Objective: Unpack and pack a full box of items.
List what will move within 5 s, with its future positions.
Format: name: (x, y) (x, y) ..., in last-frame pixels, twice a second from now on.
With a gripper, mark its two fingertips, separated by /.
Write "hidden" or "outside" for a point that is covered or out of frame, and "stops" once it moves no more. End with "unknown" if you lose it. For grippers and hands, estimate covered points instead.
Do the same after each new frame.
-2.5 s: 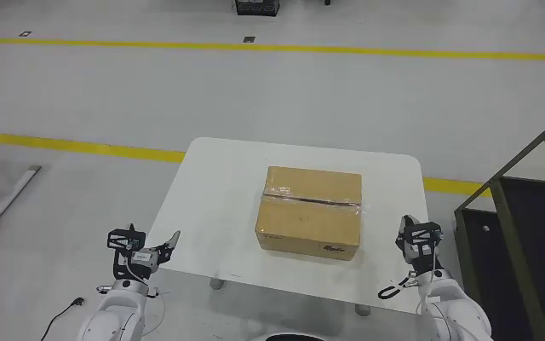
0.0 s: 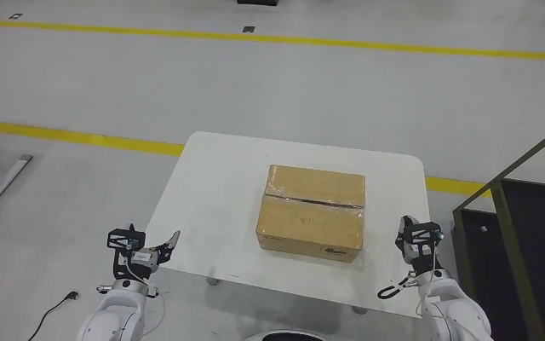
robot's right gripper: (400, 217)/(401, 217) (393, 213)/(393, 213) (383, 215)/(383, 216) (372, 206)/(373, 213) (363, 207)/(364, 211) (366, 201)/(366, 201) (343, 187)/(343, 187) stops

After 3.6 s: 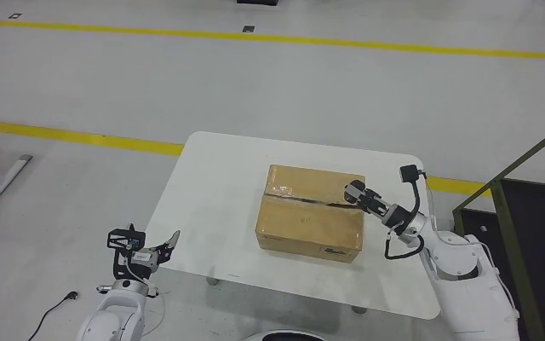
clear packing tape strip: (308, 199) (308, 199) (308, 199) (307, 198) (299, 193) (291, 188) (284, 184) (277, 179) (273, 179) stops
robot's left gripper: (128, 227)/(181, 233) (128, 227)/(181, 233) (130, 226)/(180, 232) (131, 226)/(179, 231) (128, 227)/(181, 233) (128, 227)/(181, 233) (147, 218)/(198, 230) (190, 209)/(236, 231) (208, 204)/(253, 228) (244, 202)/(285, 229) (258, 196)/(299, 222)
robot's right gripper: (344, 187)/(344, 187) (344, 187)/(344, 187) (344, 187)/(344, 187) (343, 187)/(343, 187) (327, 177)/(327, 177) (300, 163)/(301, 163) (296, 165)/(296, 165) (279, 154)/(279, 154) (272, 157)/(272, 157) stops

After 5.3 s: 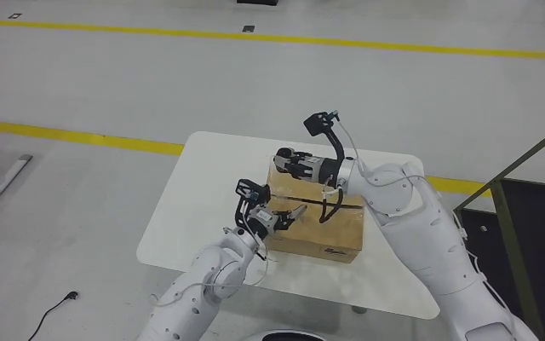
clear packing tape strip: (272, 181) (272, 181) (271, 181) (258, 183) (247, 182) (236, 182) (227, 186) (223, 187) stops
robot's left gripper: (265, 187)/(307, 208) (258, 180)/(299, 195) (276, 177)/(277, 177) (260, 168)/(261, 168) (232, 162)/(233, 162) (199, 171)/(233, 170) (175, 186)/(217, 181) (178, 191)/(214, 180) (178, 189)/(209, 175) (181, 191)/(209, 176) (187, 193)/(210, 176)
robot's right gripper: (273, 161)/(273, 160) (273, 160)/(273, 160) (274, 163)/(275, 163) (288, 164)/(310, 163) (294, 184)/(307, 186) (299, 194)/(299, 195) (297, 197)/(298, 197) (285, 186)/(285, 186) (266, 192)/(266, 192) (261, 180)/(261, 180) (255, 189)/(255, 189)

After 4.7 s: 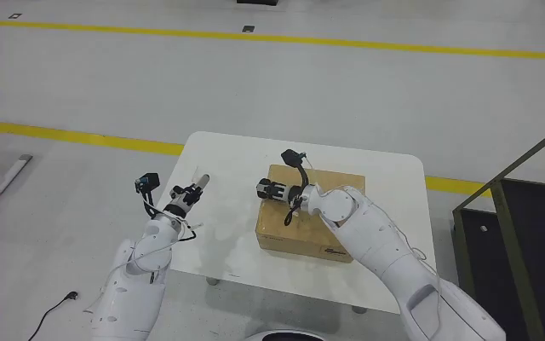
clear packing tape strip: (220, 185) (221, 186) (224, 187) (226, 187) (225, 185) (237, 197) (248, 210) (248, 210) (248, 210) (248, 210) hidden
robot's left gripper: (181, 191)/(209, 176) (187, 194)/(209, 177) (187, 194)/(209, 177) (178, 200)/(213, 193) (147, 201)/(192, 197) (175, 195)/(217, 196) (214, 193)/(250, 196) (214, 193)/(250, 196) (236, 183)/(277, 203) (245, 180)/(285, 204) (272, 160)/(300, 202)
robot's right gripper: (256, 187)/(256, 187) (257, 189)/(257, 189) (256, 190)/(256, 190) (256, 190)/(256, 190) (258, 190)/(258, 190) (257, 174)/(258, 174) (260, 155)/(270, 157) (332, 175)/(361, 169) (395, 197)/(396, 197) (405, 193)/(405, 193) (405, 196)/(405, 196)

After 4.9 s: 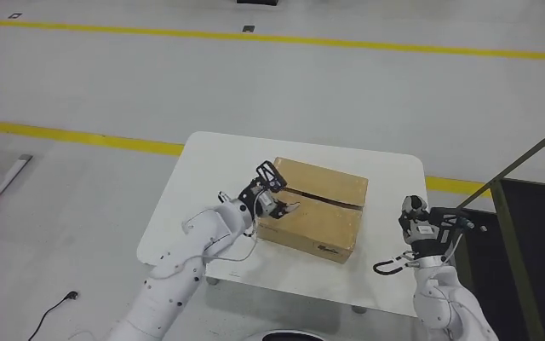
brown cardboard box: (311, 211) (311, 211) (311, 211) (311, 211) (310, 217) (308, 225) (306, 221) (306, 214) stops
robot's left gripper: (269, 167)/(301, 207) (278, 156)/(293, 199) (276, 155)/(285, 196) (283, 169)/(284, 177) (279, 180)/(279, 180) (268, 186)/(269, 189) (250, 136)/(272, 174) (246, 132)/(269, 167) (248, 138)/(269, 172) (251, 128)/(279, 161) (261, 143)/(292, 184)

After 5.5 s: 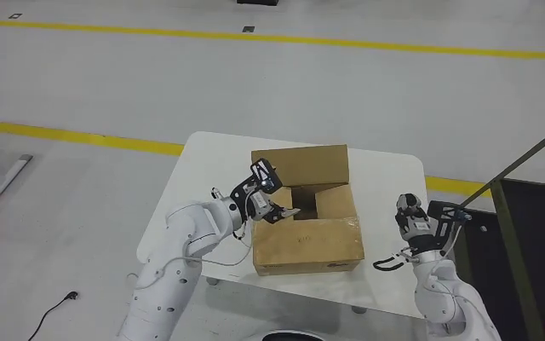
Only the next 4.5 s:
brown cardboard box: (306, 213) (306, 213) (306, 213) (306, 213) (306, 214) (308, 216) (313, 218) (313, 219) stops
robot's left gripper: (270, 167)/(300, 213) (286, 188)/(309, 227) (297, 198)/(315, 236) (300, 209)/(316, 244) (303, 211)/(317, 246) (314, 228)/(318, 241) (323, 227)/(324, 246) (320, 233)/(316, 280) (315, 247)/(306, 300) (310, 251)/(300, 305)
robot's right gripper: (399, 195)/(400, 195) (398, 200)/(399, 200) (403, 202)/(404, 202) (399, 209)/(400, 209) (383, 224)/(384, 225) (369, 232)/(369, 232) (372, 229)/(373, 229) (393, 208)/(393, 209) (367, 213)/(367, 213) (340, 249)/(340, 249)

